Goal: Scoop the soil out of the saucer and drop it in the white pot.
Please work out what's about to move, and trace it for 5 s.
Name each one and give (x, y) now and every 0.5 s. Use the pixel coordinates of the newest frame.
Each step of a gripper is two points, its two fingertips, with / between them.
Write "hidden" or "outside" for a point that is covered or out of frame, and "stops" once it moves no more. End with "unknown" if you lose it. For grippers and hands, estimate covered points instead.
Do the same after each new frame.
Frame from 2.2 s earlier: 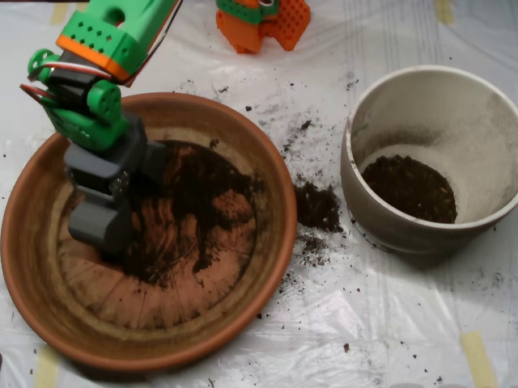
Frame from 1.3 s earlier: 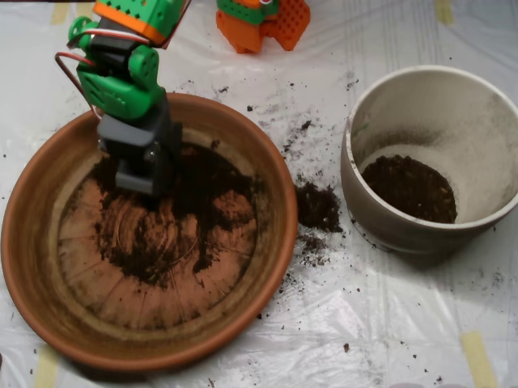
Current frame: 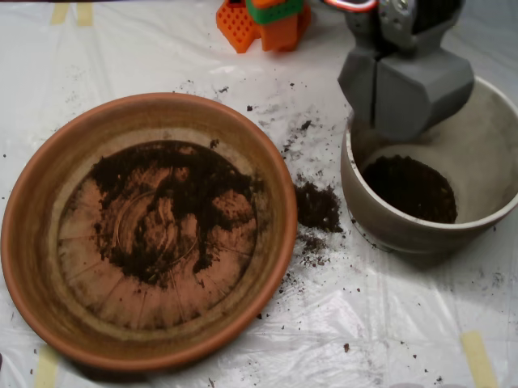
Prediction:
gripper: (407, 125)/(409, 126) (425, 132)/(501, 157) (241, 148)/(231, 197) (214, 179)/(208, 240) (202, 197)/(209, 243) (192, 182)/(200, 209) (204, 170)/(204, 170) (206, 171)/(206, 171) (284, 132)/(284, 132) (427, 130)/(428, 131) (423, 132)/(505, 154)

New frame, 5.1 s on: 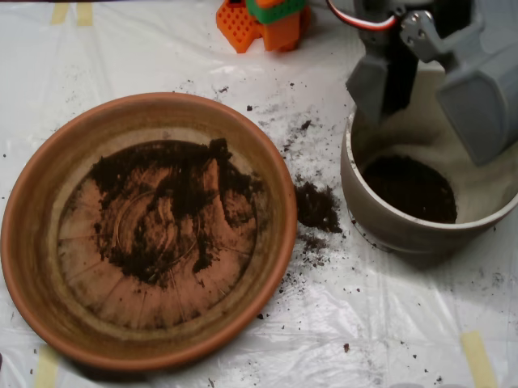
gripper: (420, 123)/(501, 142) (330, 103)/(369, 117) (280, 86)/(292, 85) (279, 113)/(280, 113) (326, 116)/(326, 116) (321, 136)/(322, 136) (324, 134)/(325, 134) (319, 137)/(320, 138) stops

